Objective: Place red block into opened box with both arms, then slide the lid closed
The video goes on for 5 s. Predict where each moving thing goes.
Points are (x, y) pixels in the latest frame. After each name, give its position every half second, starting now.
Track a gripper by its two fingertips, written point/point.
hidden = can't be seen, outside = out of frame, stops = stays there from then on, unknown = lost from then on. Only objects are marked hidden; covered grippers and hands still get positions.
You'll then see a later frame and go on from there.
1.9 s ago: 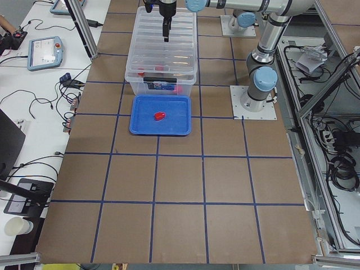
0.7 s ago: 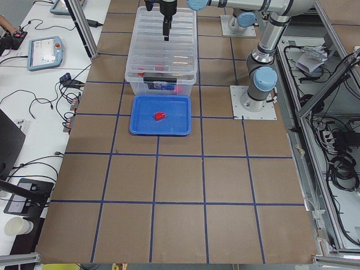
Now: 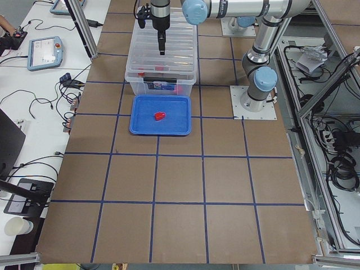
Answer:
red block: (160, 116) (160, 116) (160, 116) (160, 116) (159, 115) (158, 114) (157, 113) (157, 100) (158, 78) (159, 59) (160, 65)
clear ribbed plastic lid: (164, 41) (164, 39) (164, 35) (164, 32) (164, 28) (165, 24) (165, 21) stops
robot's left gripper: (163, 54)/(163, 42) (159, 87)/(155, 73) (160, 109)/(155, 95) (162, 114)/(156, 102) (163, 119)/(158, 107) (163, 123)/(158, 111) (161, 120)/(159, 115) (154, 107)/(153, 102) (155, 77)/(154, 72) (160, 64)/(160, 59) (160, 69)/(160, 65)
robot's right gripper: (163, 7)/outside (162, 11)/(164, 4) (162, 10)/(164, 2) (162, 6)/outside (162, 1)/outside outside outside outside outside outside outside

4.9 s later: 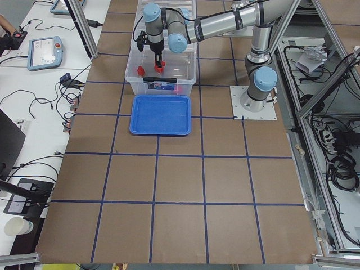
red block: (160, 64) (160, 69) (162, 74) (163, 78) hidden hidden hidden hidden hidden hidden hidden
robot's left gripper: (160, 68)/(160, 63) (161, 73)/(161, 68) (163, 80)/(163, 75) (162, 83)/(163, 79) (159, 83)/(160, 74) (156, 76)/(157, 64) (159, 58)/(159, 46) (163, 45)/(164, 33) (166, 41)/(167, 30) stops

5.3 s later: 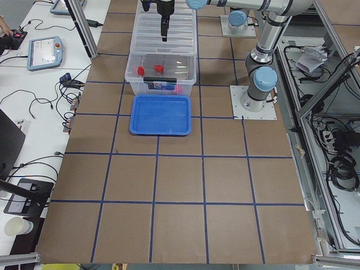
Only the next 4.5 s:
clear ribbed plastic lid: (165, 22) (165, 30) (164, 38) (164, 40) stops
robot's right gripper: outside (164, 1)/outside (163, 7)/outside (162, 8)/(165, 0) outside outside outside outside stops

